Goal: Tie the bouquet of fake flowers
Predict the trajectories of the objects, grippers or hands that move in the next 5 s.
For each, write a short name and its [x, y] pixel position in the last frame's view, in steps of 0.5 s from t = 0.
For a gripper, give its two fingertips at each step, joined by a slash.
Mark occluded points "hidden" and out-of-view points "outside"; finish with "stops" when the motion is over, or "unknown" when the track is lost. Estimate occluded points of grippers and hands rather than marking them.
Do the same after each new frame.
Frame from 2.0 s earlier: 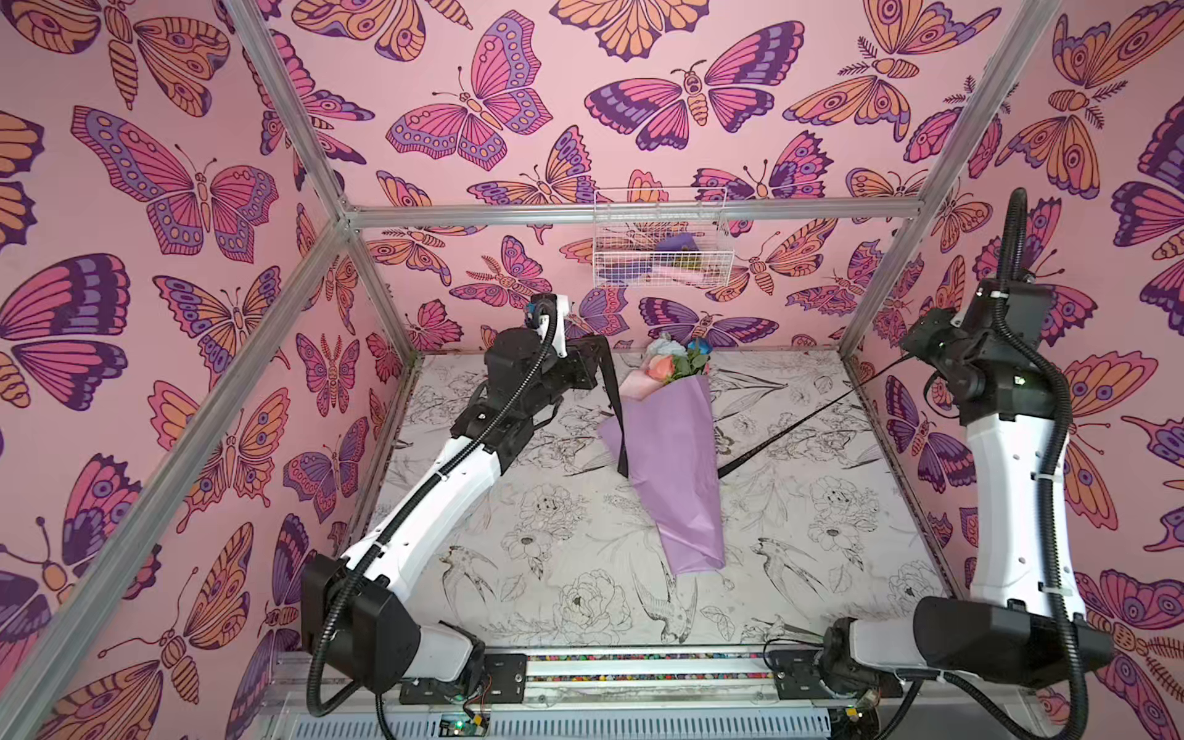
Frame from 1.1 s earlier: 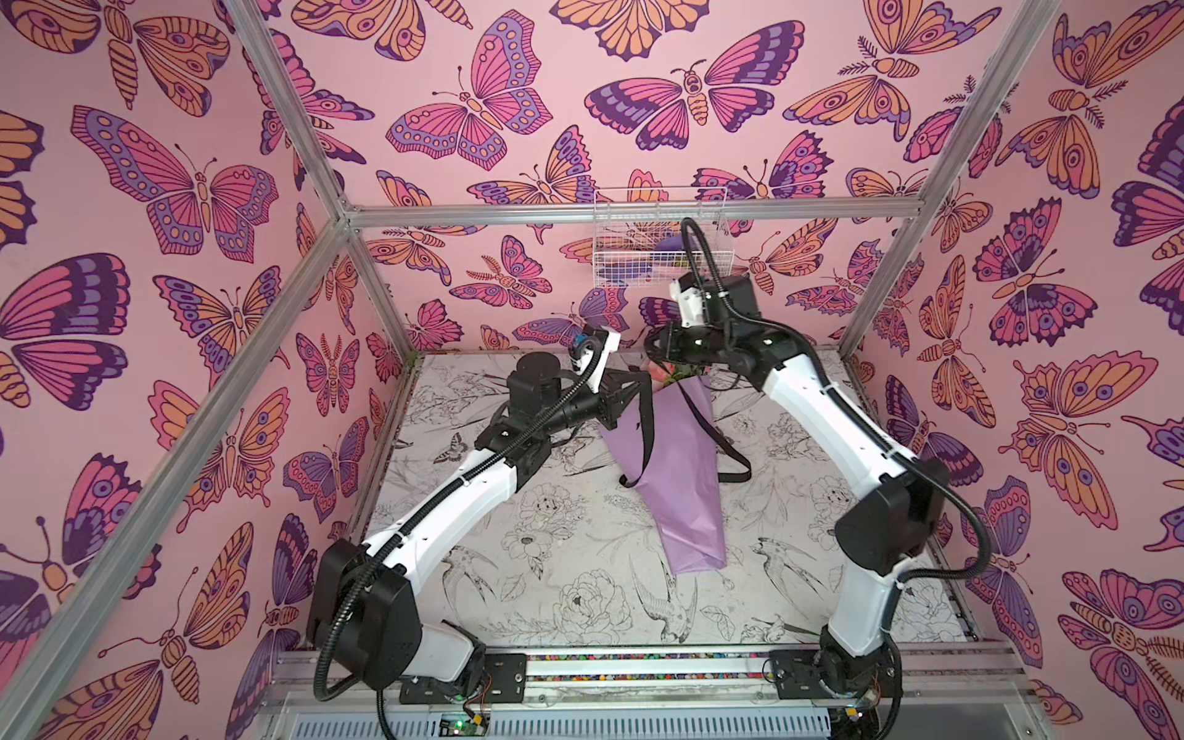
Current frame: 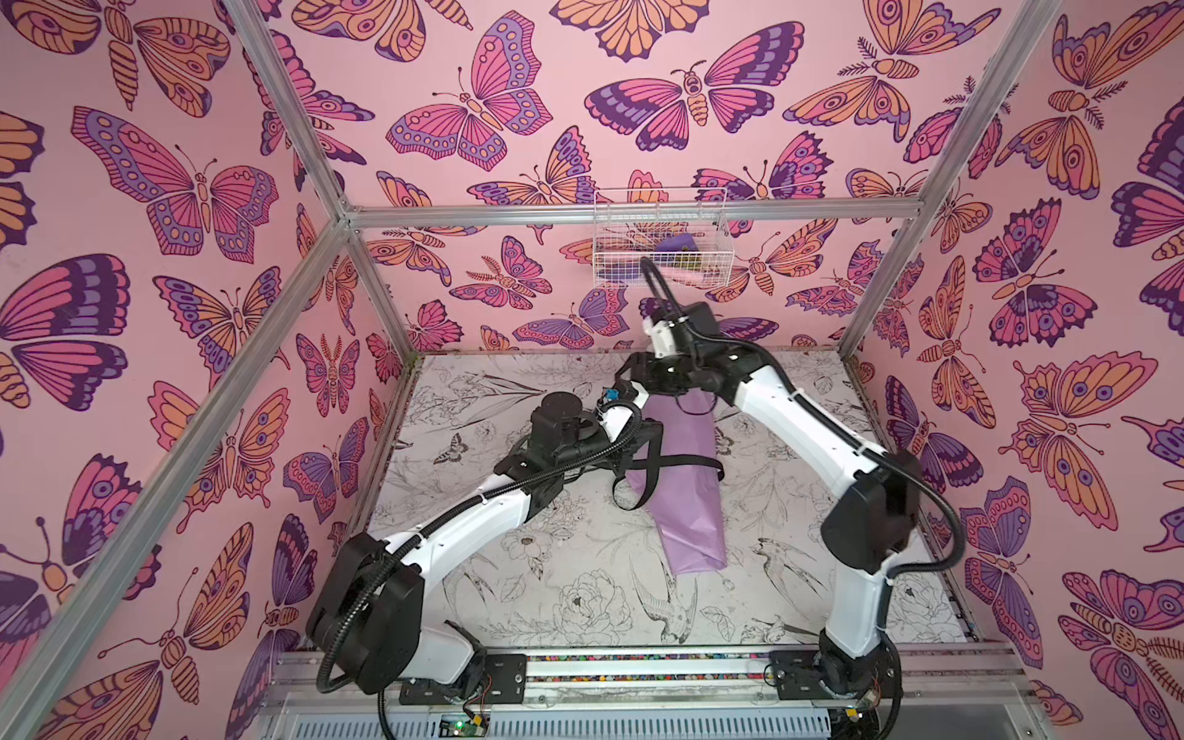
robot's left gripper: [659, 427]/[660, 428] [656, 388]/[657, 389] [639, 378]/[640, 379] [638, 380]/[639, 380] [640, 382]/[641, 382] [639, 381]/[640, 381] [627, 381]/[628, 381] [626, 390]/[627, 390] [628, 392]/[628, 392] [627, 397]/[628, 397] [619, 416]/[620, 416]
robot's right gripper: [616, 376]/[640, 379] [733, 399]/[762, 406] [614, 493]/[637, 474] [559, 486]/[579, 458] [551, 469]/[571, 442] [567, 469]/[567, 468] [543, 486]/[543, 485] [554, 476]/[555, 475] [566, 432]/[567, 431] [594, 389]/[595, 389] [659, 399]/[661, 399]

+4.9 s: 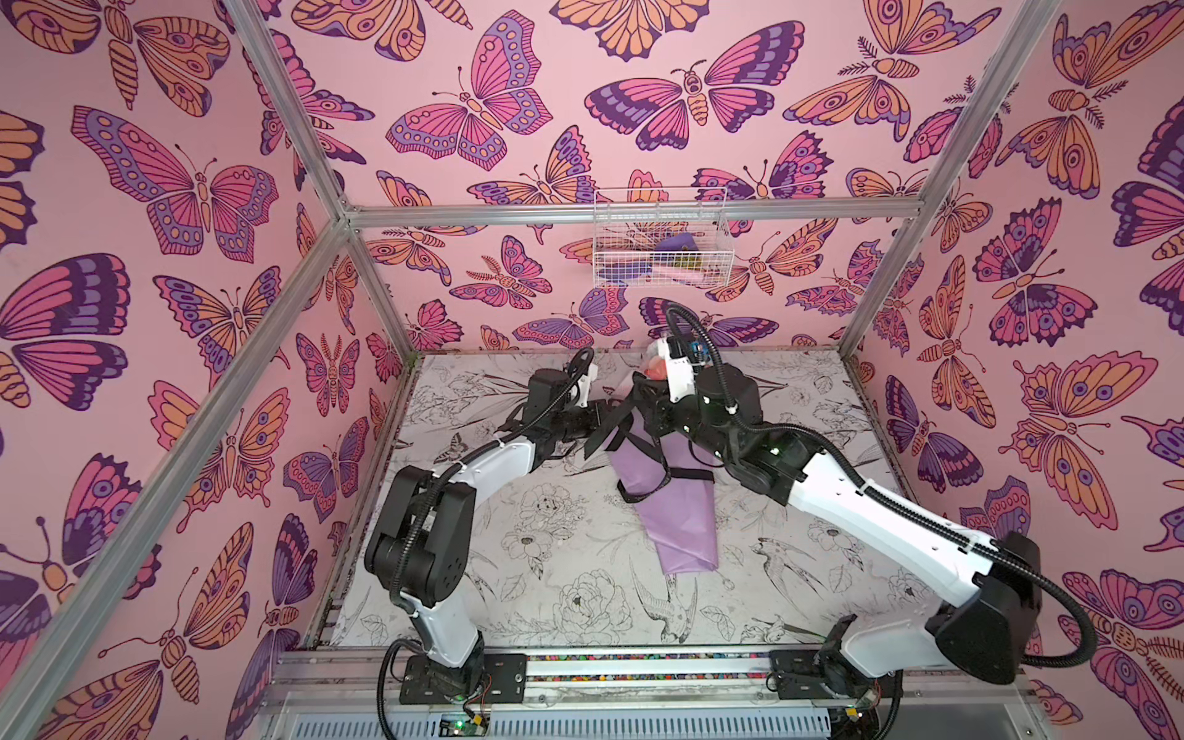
black ribbon: [651, 459] [660, 475] [660, 474] [663, 477] [665, 481] [661, 486] [652, 486] [661, 482] [664, 480] stops
robot's left gripper: [621, 415]/[622, 415] [615, 412]/[616, 412] [614, 400]/[614, 400] [614, 379]/[615, 379] [600, 428]/[601, 428] [569, 477]/[600, 472] [616, 447]/[645, 454] [653, 468]/[671, 501] [649, 470]/[667, 500] [656, 474]/[664, 486] [661, 477]/[662, 478]
robot's right gripper: [638, 385]/[639, 385] [713, 441]/[713, 441] [727, 446]/[727, 446] [688, 439]/[689, 440] [715, 434]/[716, 434] [727, 445]/[728, 445] [733, 445]/[733, 445] [736, 434]/[737, 434] [729, 431]/[730, 431] [722, 430]/[723, 430] [705, 445]/[706, 445]

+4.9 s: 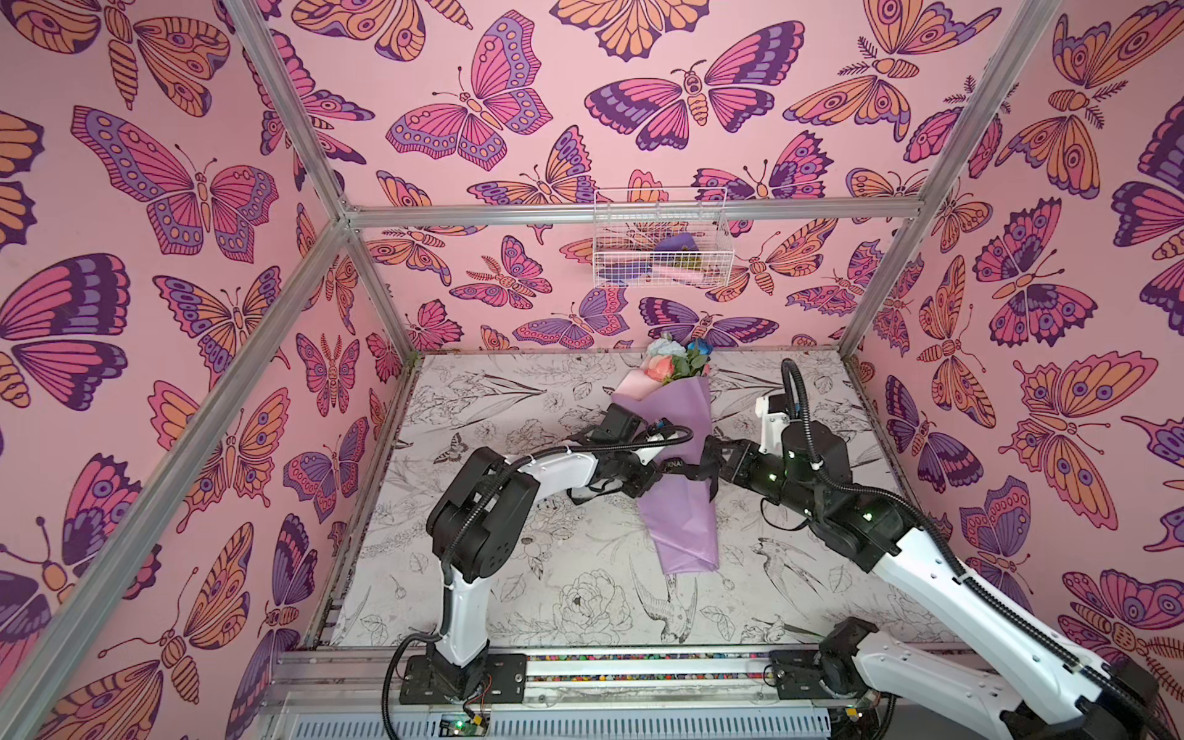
black ribbon: [662, 472] [655, 470] [665, 475] [667, 478] [668, 480] [680, 488] [683, 490] [683, 490] [682, 490] [677, 489] [672, 488]
robot's right gripper: [709, 446]/[710, 446] [678, 436]/[679, 437] [700, 490]/[701, 490] [685, 500]/[698, 507] [694, 504]/[697, 504] [698, 488]/[703, 489] [729, 497]/[749, 504] [707, 503]/[728, 507] [707, 499]/[708, 499] [682, 500]/[682, 500] [667, 487]/[668, 487]

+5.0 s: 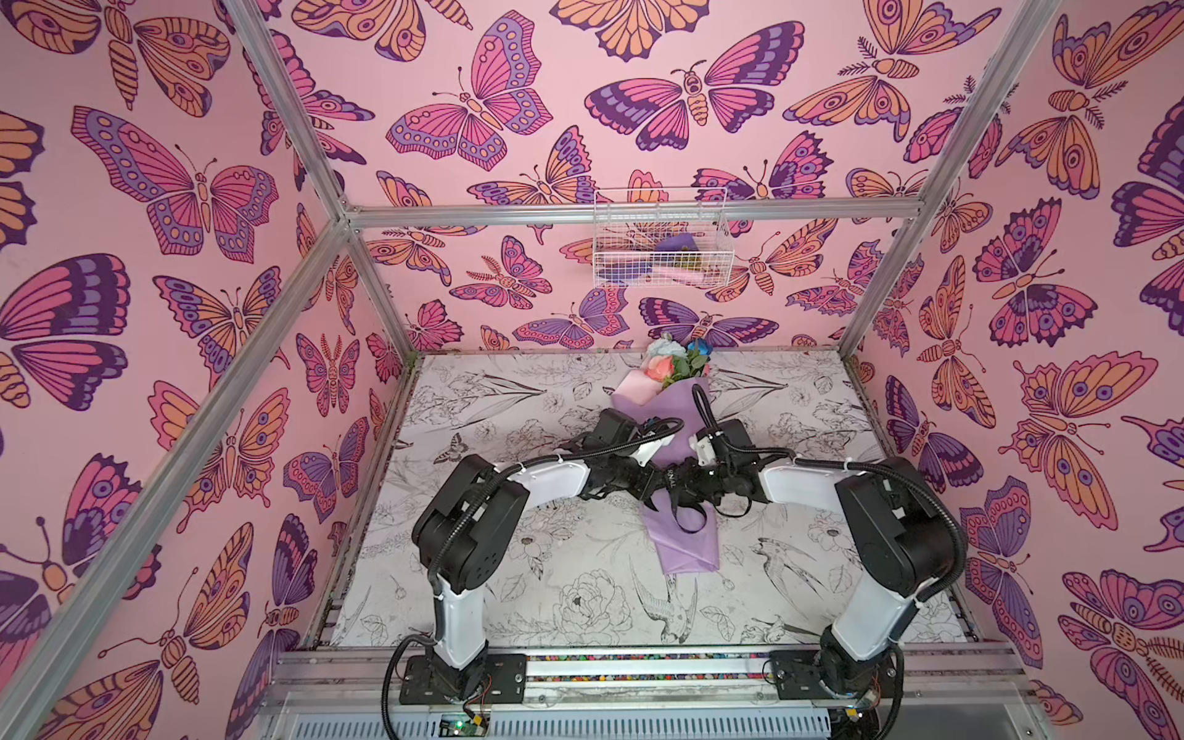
black ribbon: [672, 488] [672, 487] [670, 487] [670, 485] [670, 485] [670, 485] [670, 483] [675, 480] [684, 479] [687, 478] [691, 468]
robot's left gripper: [668, 483]/[668, 484] [670, 485]/[671, 486] [667, 488]/[667, 489] [663, 497]/[664, 497] [665, 495]/[665, 496] [664, 495]/[665, 496] [662, 496]/[663, 496] [664, 496]/[665, 497] [654, 487]/[674, 500] [638, 463]/[664, 479] [609, 476]/[632, 493]
robot's right gripper: [667, 487]/[668, 487] [673, 472]/[676, 474] [679, 470]/[688, 476] [697, 458]/[707, 462] [659, 458]/[674, 462] [658, 462]/[671, 465] [666, 458]/[667, 458] [703, 418]/[704, 418] [759, 413]/[760, 413] [772, 395]/[773, 395] [763, 371]/[764, 371]

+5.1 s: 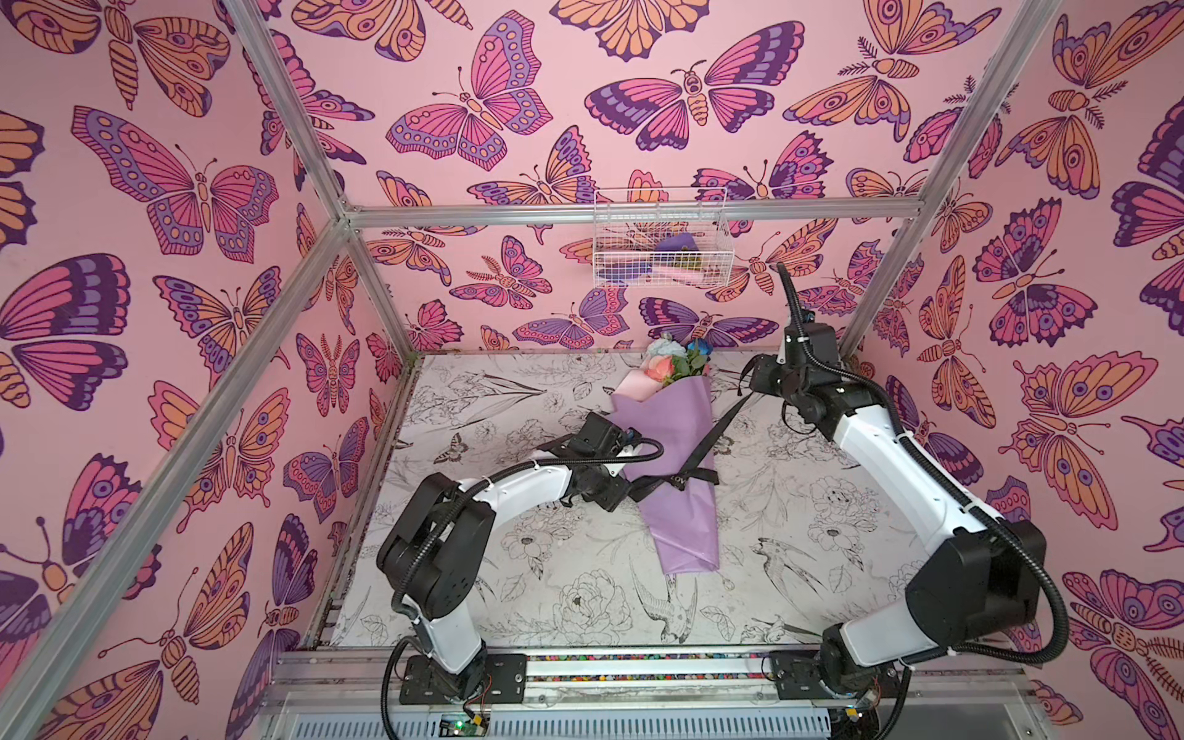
robot's left gripper: [605, 477]/[625, 496] [604, 482]/[615, 495] [599, 480]/[599, 481] [570, 468]/[571, 468] [569, 464]/[570, 465] [565, 462]/[565, 463] [564, 462]/[565, 463] [584, 469]/[585, 470] stops
robot's right gripper: [764, 366]/[765, 367] [752, 357]/[753, 358] [775, 355]/[776, 356] [811, 403]/[813, 403] [852, 445]/[853, 445] [881, 473]/[882, 474] [885, 486]/[886, 487] [826, 470]/[843, 491] [723, 470]/[735, 493] [716, 449]/[722, 466] [730, 449]/[730, 449]

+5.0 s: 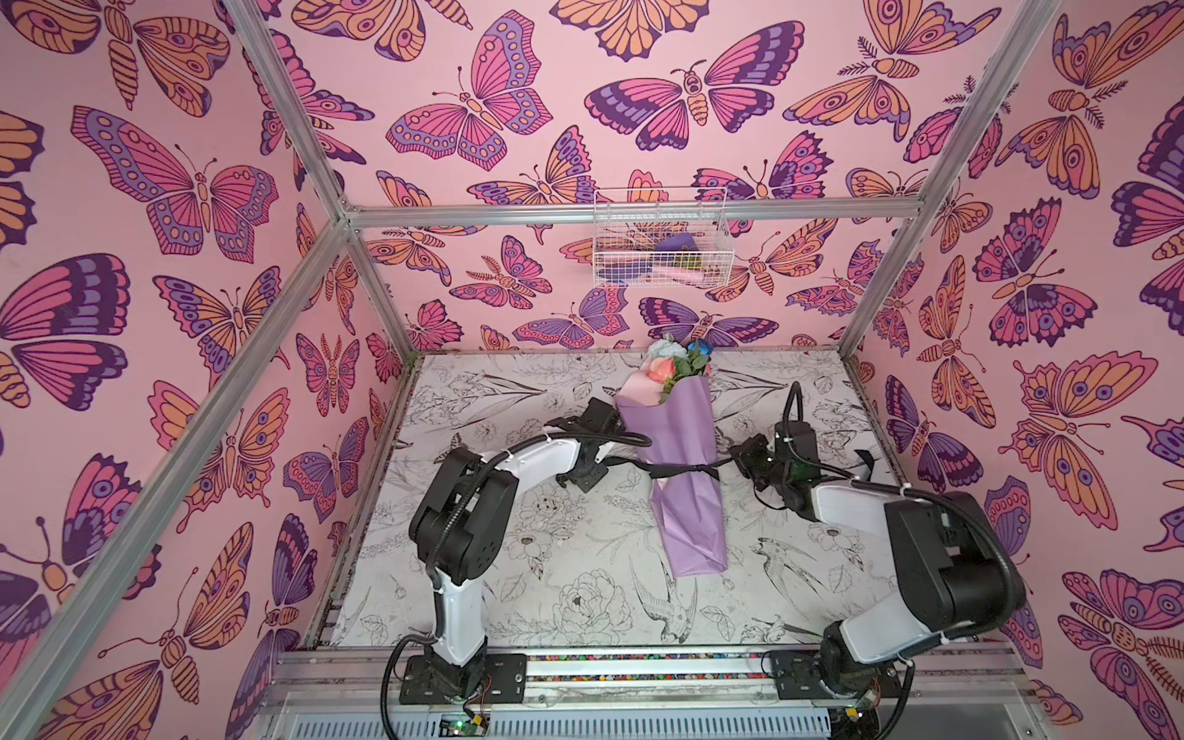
black ribbon: [712, 466] [705, 469] [688, 473] [684, 472] [681, 480] stops
robot's left gripper: [580, 471]/[580, 472] [567, 487]/[568, 487] [548, 481]/[549, 480] [520, 480]/[520, 479] [495, 492]/[496, 492] [505, 480]/[507, 477] [522, 468]/[552, 444] [482, 442]/[524, 421] [465, 443]/[508, 420] [460, 461]/[497, 433] [466, 460]/[502, 432]
robot's right gripper: [730, 449]/[730, 450] [737, 455]/[738, 456] [734, 463]/[735, 463] [761, 461]/[762, 462] [771, 474]/[771, 475] [761, 473]/[761, 474] [755, 462]/[766, 472] [754, 459]/[771, 467] [639, 467]/[658, 457] [610, 485]/[623, 468] [618, 483]/[620, 480]

